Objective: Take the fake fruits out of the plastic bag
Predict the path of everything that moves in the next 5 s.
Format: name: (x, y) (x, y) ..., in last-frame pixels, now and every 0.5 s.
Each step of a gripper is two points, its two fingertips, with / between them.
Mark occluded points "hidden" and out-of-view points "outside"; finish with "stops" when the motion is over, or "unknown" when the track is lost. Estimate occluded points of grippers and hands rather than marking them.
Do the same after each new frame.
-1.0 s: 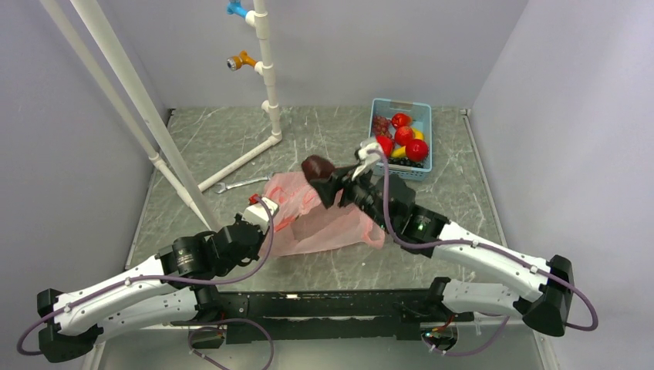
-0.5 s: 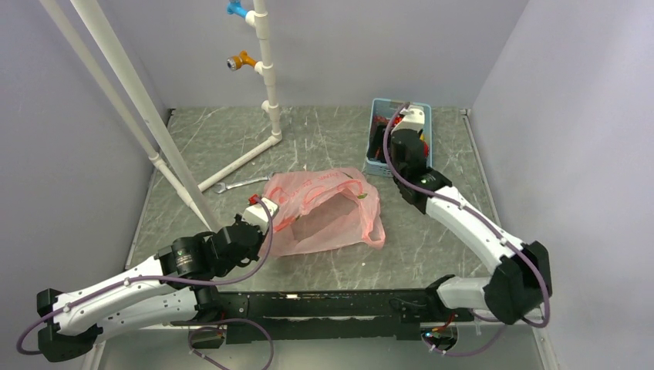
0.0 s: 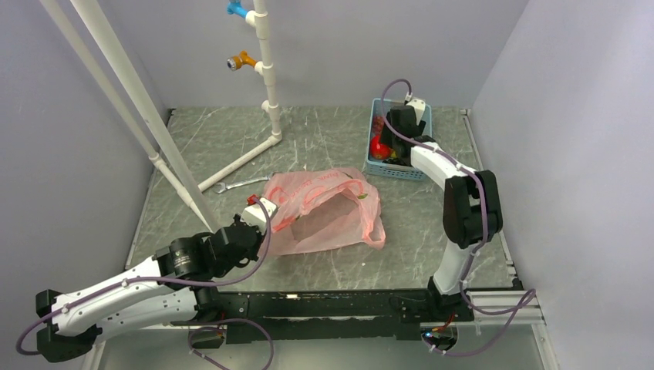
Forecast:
pink plastic bag: (322, 212) (322, 212) (322, 212) (322, 212) (323, 212) (323, 212) (312, 214) (301, 215) (298, 213) (295, 211) (293, 210)
robot's left gripper: (262, 232)/(262, 232) (263, 232)/(263, 232) (263, 232)/(263, 232) (263, 232)/(263, 232) (264, 233)/(264, 233) (275, 238)/(275, 238) (271, 255)/(279, 258) (259, 236)/(289, 244) (240, 215)/(266, 225) (228, 197)/(248, 219) (209, 185)/(225, 216)
robot's right gripper: (387, 137)/(405, 143) (383, 128)/(402, 133) (379, 128)/(405, 134) (381, 135)/(408, 141) (366, 165)/(394, 168) (371, 161)/(400, 164) (368, 187)/(392, 193) (322, 170)/(345, 173) (357, 147)/(387, 148) (411, 142)/(445, 142) (438, 142)/(472, 145)

